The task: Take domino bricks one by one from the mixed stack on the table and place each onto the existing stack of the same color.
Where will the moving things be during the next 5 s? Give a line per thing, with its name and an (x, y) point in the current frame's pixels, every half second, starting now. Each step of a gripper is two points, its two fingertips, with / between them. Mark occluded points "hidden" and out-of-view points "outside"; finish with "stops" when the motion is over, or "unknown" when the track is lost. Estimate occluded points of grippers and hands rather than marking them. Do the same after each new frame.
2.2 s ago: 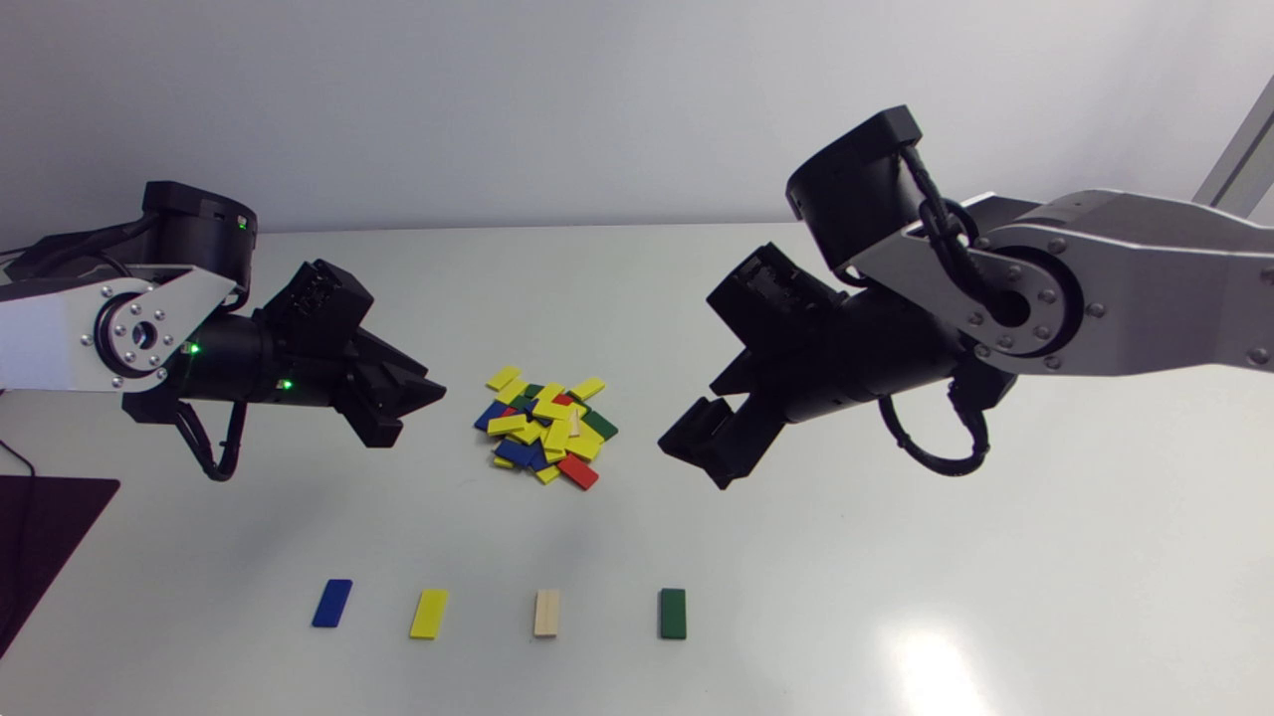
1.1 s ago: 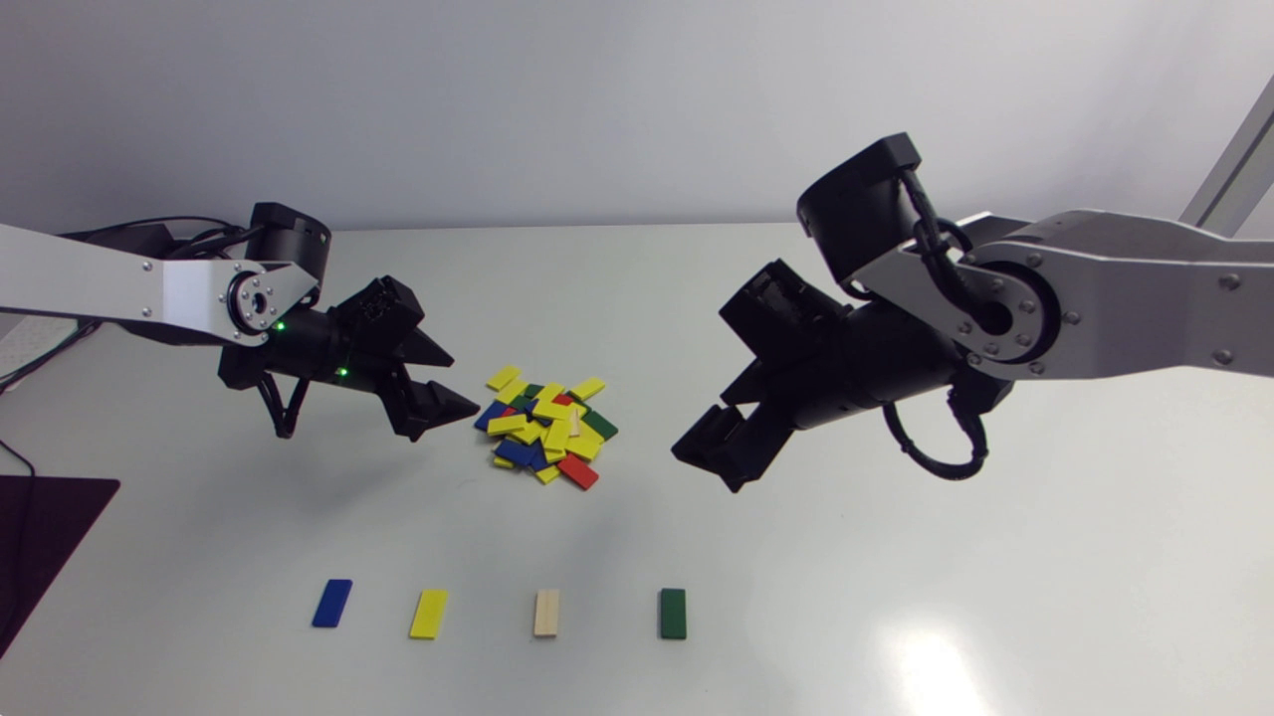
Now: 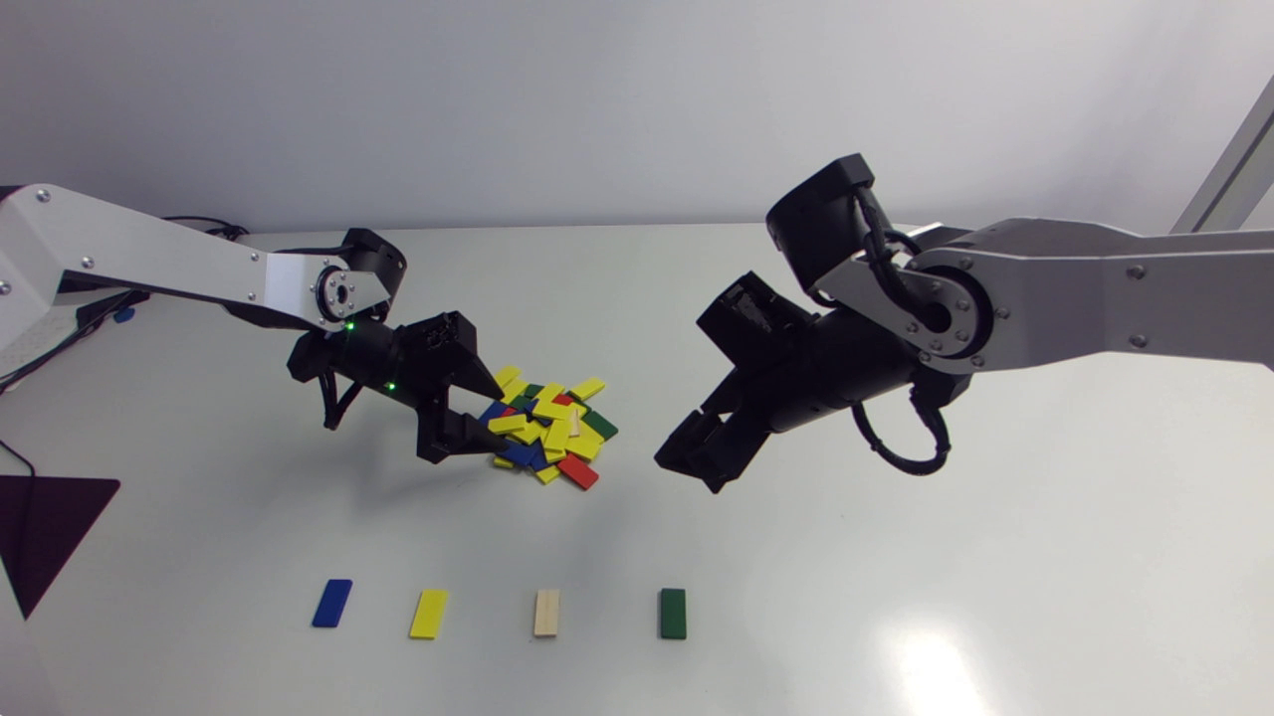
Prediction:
yellow domino brick: (506, 424) (506, 424) (506, 424) (506, 425) (506, 428) (458, 453) stops
blue domino brick: (516, 453) (516, 453) (516, 453) (516, 454) (516, 455) (503, 473) stops
robot's left gripper: (504, 403)/(506, 460) (507, 419)/(505, 473) (509, 416)/(504, 465) (509, 417)/(502, 456) (508, 429)/(502, 461) (507, 432)/(501, 457) (475, 433)/(470, 458) (462, 447)/(458, 475) (457, 444)/(453, 472) (466, 448)/(462, 476) (466, 453)/(464, 472)

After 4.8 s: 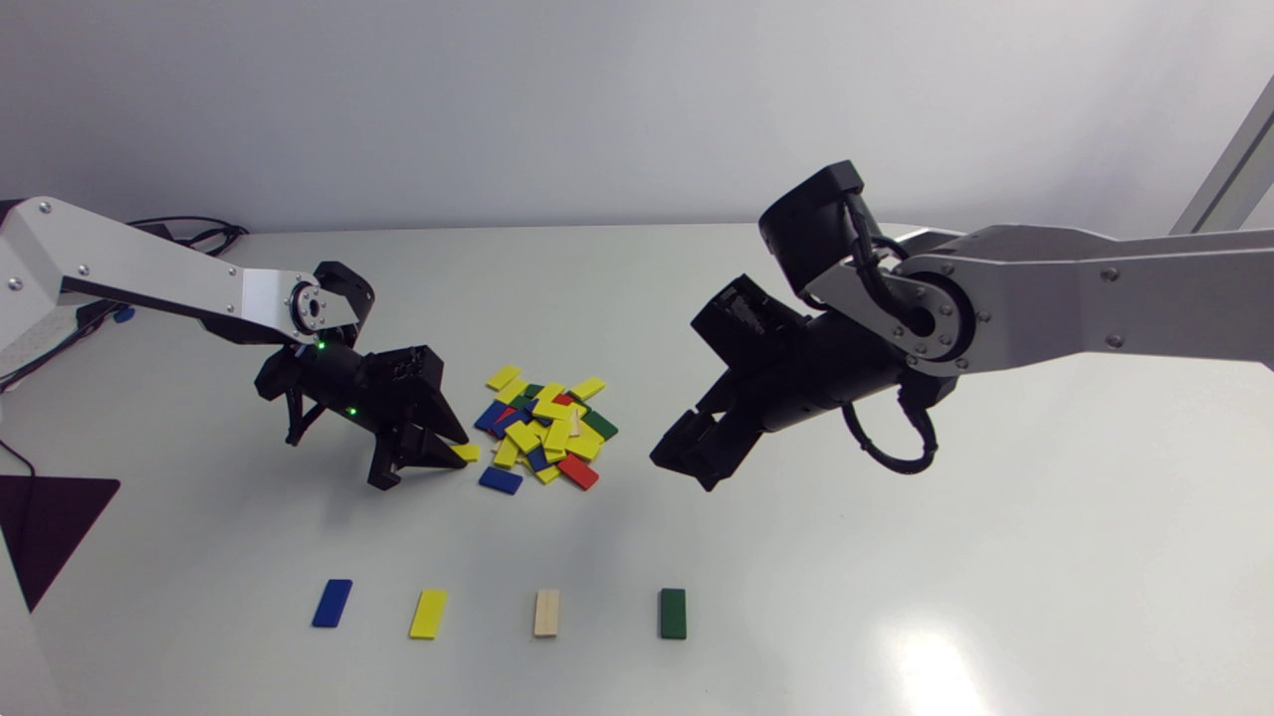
yellow domino brick: (458, 453) (459, 453) (443, 453) (421, 458) (406, 487) (415, 501) (423, 520) (431, 537) (434, 545) stops
robot's left gripper: (467, 449)/(463, 475) (466, 457)/(464, 470) (448, 448)/(450, 460) (424, 457)/(432, 467) (405, 500)/(418, 508) (408, 503)/(422, 510) (420, 523)/(433, 533) (434, 538)/(440, 552) (442, 543)/(447, 562) (417, 533)/(429, 582) (412, 530)/(422, 575)
robot's right gripper: (650, 470)/(701, 416) (652, 469)/(703, 415) (652, 469)/(703, 415) (649, 464)/(701, 408) (646, 476)/(698, 415) (652, 489)/(704, 426) (653, 499)/(704, 436) stops

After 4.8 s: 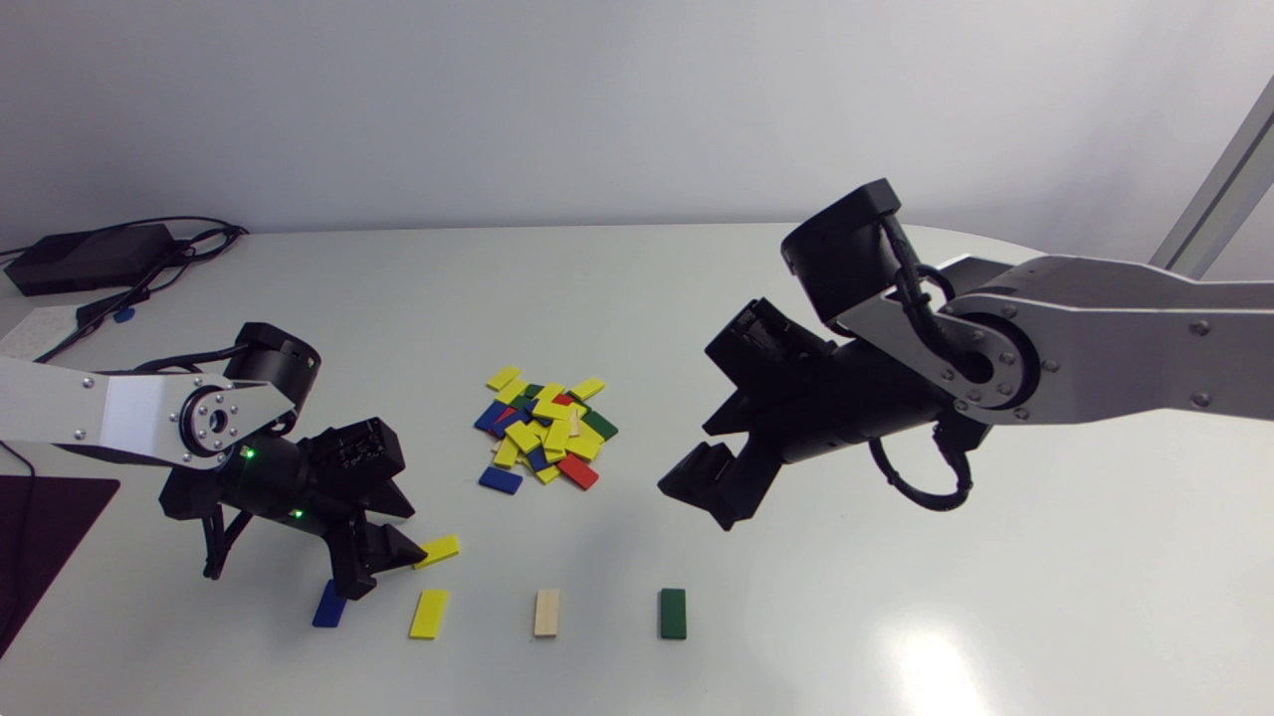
yellow domino brick: (436, 549) (436, 549) (436, 549) (437, 548) (438, 548) (431, 550) (422, 550) (412, 548) (409, 553) (417, 570) (429, 586)
robot's left gripper: (412, 522)/(423, 569) (417, 529)/(424, 573) (433, 535)/(438, 574) (435, 545)/(437, 574) (444, 545)/(445, 572) (438, 554)/(439, 569) (424, 534)/(432, 547) (402, 532)/(414, 541) (409, 553)/(422, 562) (410, 562)/(423, 572) (422, 581)/(434, 592)

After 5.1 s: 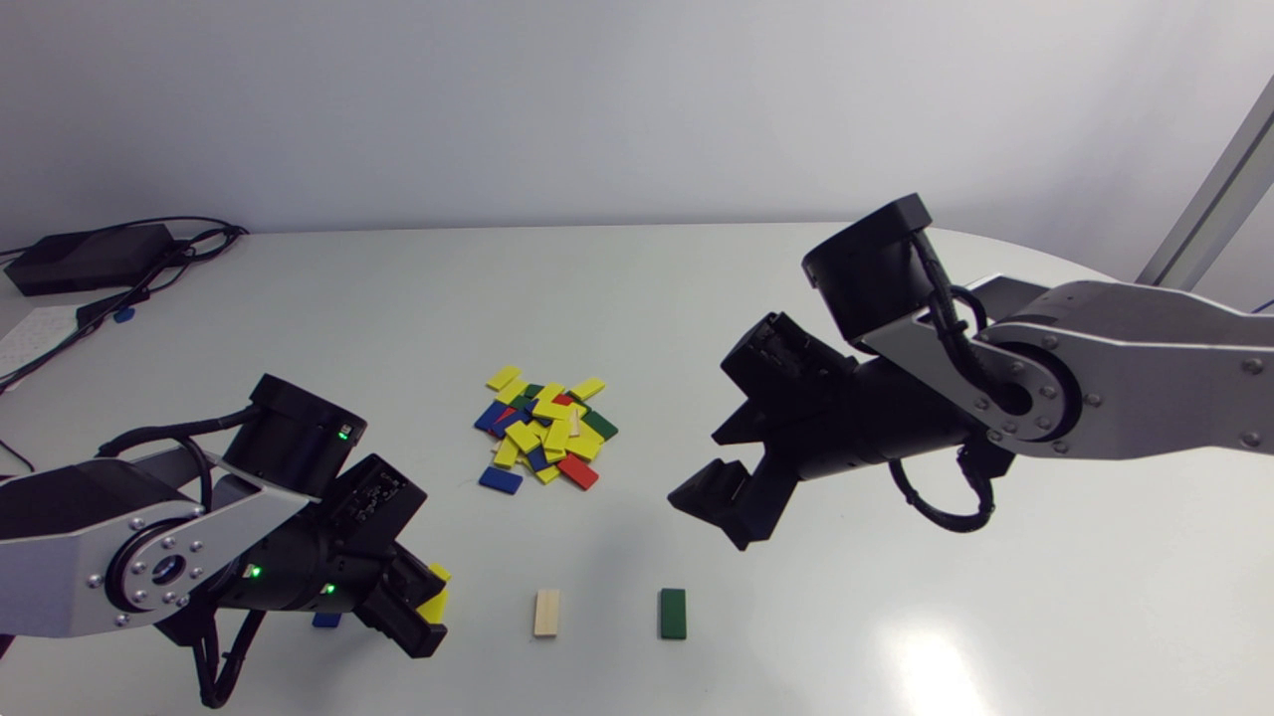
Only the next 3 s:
robot's left gripper: (425, 582)/(437, 594) (425, 593)/(437, 604) (425, 598)/(437, 609) (431, 606)/(442, 618) (427, 602)/(441, 617) (423, 599)/(444, 621) (412, 584)/(437, 609)

